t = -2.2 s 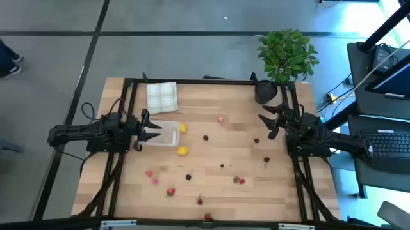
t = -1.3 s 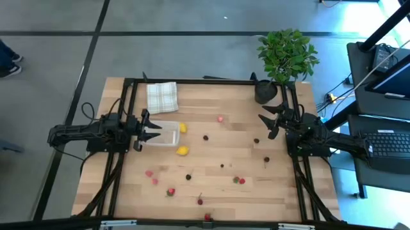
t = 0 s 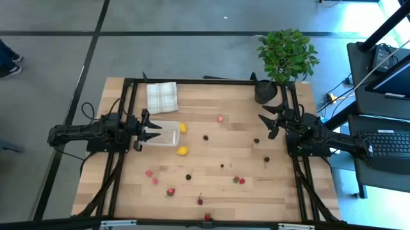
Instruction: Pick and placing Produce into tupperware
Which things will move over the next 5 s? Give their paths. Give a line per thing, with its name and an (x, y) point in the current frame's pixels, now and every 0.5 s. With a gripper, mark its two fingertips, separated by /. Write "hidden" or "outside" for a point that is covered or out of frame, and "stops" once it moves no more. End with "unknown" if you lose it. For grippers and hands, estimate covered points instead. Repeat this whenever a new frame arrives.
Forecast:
robot's right gripper: (258, 115)/(262, 106) (258, 115)/(262, 107) (258, 115)/(262, 107) (258, 115)/(262, 107) (258, 115)/(262, 107) (258, 115)/(262, 107) (258, 116)/(261, 109) (258, 117)/(261, 109) (253, 114)/(256, 105) (224, 116)/(227, 106) (219, 124)/(222, 115)

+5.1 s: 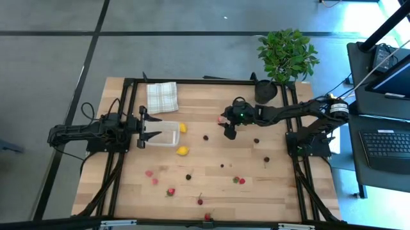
robot's left gripper: (162, 121)/(162, 132) (160, 121)/(159, 132) (161, 131)/(157, 143) (166, 149)/(159, 159) (163, 161)/(157, 170) (157, 168)/(151, 175) (152, 170)/(148, 177) (152, 170)/(148, 177) (154, 174)/(152, 177) (157, 157)/(155, 161) (163, 134)/(162, 138)
robot's right gripper: (218, 125)/(220, 116) (213, 132)/(215, 123) stops

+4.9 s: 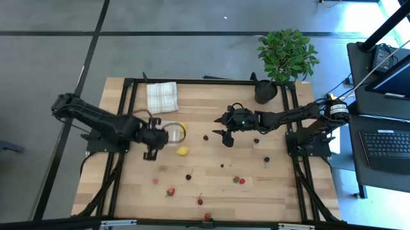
robot's left gripper: (162, 139)/(162, 143) (163, 128)/(164, 131) (164, 131)/(165, 134) (165, 133)/(165, 137) (165, 134)/(166, 138) (165, 133)/(165, 138) (168, 131)/(168, 135) (163, 152)/(163, 155) (160, 171)/(160, 173) (162, 174)/(162, 180) (158, 177)/(158, 185)

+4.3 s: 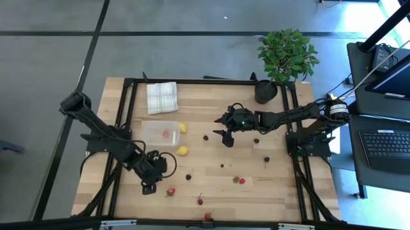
robot's left gripper: (163, 176)/(162, 180) (159, 176)/(160, 184) (158, 174)/(159, 181) (156, 175)/(156, 182) (155, 179)/(155, 185) (155, 179)/(155, 183) (159, 175)/(159, 179) (163, 161)/(163, 164) (170, 136)/(171, 140) (166, 130)/(167, 133) (165, 134)/(166, 137)

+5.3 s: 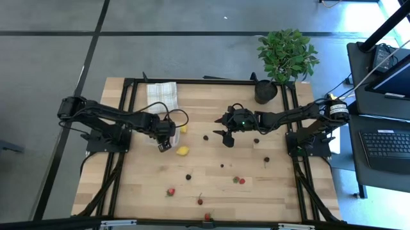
robot's left gripper: (165, 134)/(166, 138) (165, 134)/(167, 138) (165, 137)/(167, 141) (171, 142)/(172, 146) (178, 158)/(176, 168) (178, 168)/(177, 179) (173, 176)/(172, 187) (171, 183)/(172, 194) stops

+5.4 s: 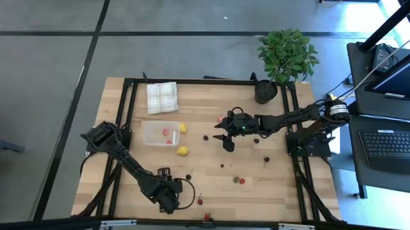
robot's left gripper: (172, 184)/(172, 194) (172, 186)/(172, 191) (169, 178)/(170, 183) (170, 159)/(171, 164) (163, 130)/(165, 135) (162, 131)/(164, 135) (161, 134)/(163, 139) (160, 135)/(163, 140) (160, 135)/(163, 140) (160, 134)/(162, 139) (170, 135)/(172, 139)

